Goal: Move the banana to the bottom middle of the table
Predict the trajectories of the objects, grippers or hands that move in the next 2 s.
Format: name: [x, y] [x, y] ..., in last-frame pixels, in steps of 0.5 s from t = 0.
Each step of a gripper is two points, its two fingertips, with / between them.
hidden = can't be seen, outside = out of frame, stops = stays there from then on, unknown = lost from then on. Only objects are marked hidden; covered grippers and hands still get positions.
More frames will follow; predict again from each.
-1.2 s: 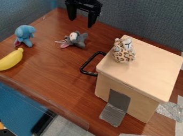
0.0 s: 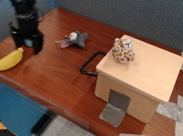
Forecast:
yellow toy banana: [10, 60] [8, 60] [14, 58] [35, 65] [47, 84]
black robot gripper: [18, 47]/[36, 55] [5, 55]/[20, 61] [12, 58]/[24, 63] [36, 64]/[47, 69] [48, 84]/[58, 90]

